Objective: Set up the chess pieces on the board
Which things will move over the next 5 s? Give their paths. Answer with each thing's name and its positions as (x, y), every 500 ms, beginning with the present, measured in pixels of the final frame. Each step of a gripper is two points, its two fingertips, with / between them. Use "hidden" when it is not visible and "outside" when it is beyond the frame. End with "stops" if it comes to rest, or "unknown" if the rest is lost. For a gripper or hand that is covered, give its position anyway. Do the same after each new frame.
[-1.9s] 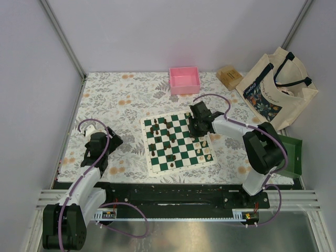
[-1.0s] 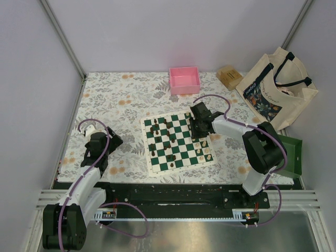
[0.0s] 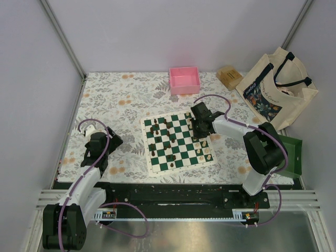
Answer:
robot's right gripper: (195, 138)/(197, 138) (194, 138)/(197, 138) (193, 137)/(197, 136) (192, 131)/(197, 131) (179, 137)/(185, 135) (171, 139)/(178, 137) (171, 140)/(176, 138) (173, 139)/(174, 138) (165, 143)/(166, 142) (155, 157)/(156, 156) (154, 160)/(155, 160)

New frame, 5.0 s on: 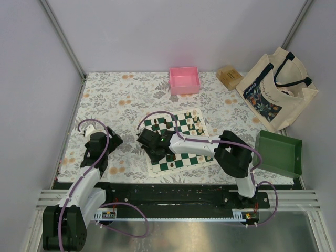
robot's right gripper: (154, 160)/(155, 160) (154, 160)/(155, 159) (153, 161)/(156, 159) (156, 158)/(162, 154) (173, 155)/(179, 152) (170, 156)/(176, 154) (171, 157)/(176, 155) (173, 156)/(175, 156) (169, 152)/(171, 151) (161, 165)/(163, 164) (156, 167)/(158, 166)

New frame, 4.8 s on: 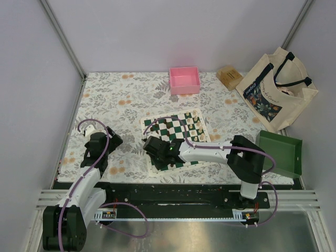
robot's right gripper: (157, 166)/(158, 165) (156, 168)/(158, 167) (154, 167)/(156, 165) (154, 167)/(156, 166) (153, 166)/(159, 161) (162, 136)/(171, 133) (164, 129)/(173, 127) (164, 124)/(172, 122) (162, 125)/(170, 123) (153, 119)/(161, 117) (148, 123)/(156, 120)

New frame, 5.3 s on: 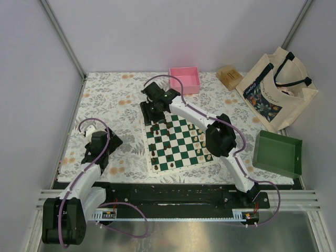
tall dark chess piece: (152, 130) (152, 130) (152, 130) (152, 130) (152, 130) (152, 130) (151, 133) (150, 136) (151, 137) stops
robot's right gripper: (146, 125)/(154, 123) (147, 128)/(155, 126) (147, 128)/(154, 126) (148, 129)/(154, 127) (148, 129)/(154, 128) (150, 130)/(152, 129) (148, 134)/(150, 133) (149, 136)/(151, 134) (148, 136)/(151, 135) (149, 138)/(151, 137) (146, 138)/(153, 134)

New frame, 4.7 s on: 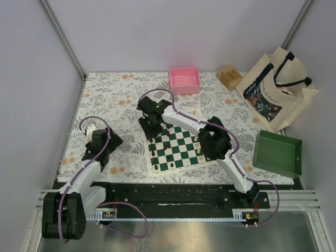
robot's right gripper: (148, 140)/(153, 137) (147, 128)/(155, 125) (163, 116)/(172, 114) (165, 124)/(173, 122) (165, 124)/(172, 122) (165, 126)/(172, 124) (164, 120)/(172, 118) (164, 128)/(171, 126) (164, 131)/(171, 130) stops

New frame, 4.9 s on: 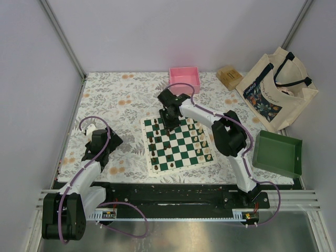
dark chess bishop: (168, 133) (167, 133) (151, 122) (150, 127) (150, 131) stops
robot's right gripper: (165, 132)/(170, 131) (166, 132)/(168, 132) (150, 122)/(152, 121) (151, 130)/(153, 130) (150, 130)/(151, 129) (149, 132)/(151, 131) (145, 131)/(151, 129) (145, 120)/(154, 117) (157, 111)/(173, 107) (157, 108)/(173, 107) (165, 119)/(177, 118)

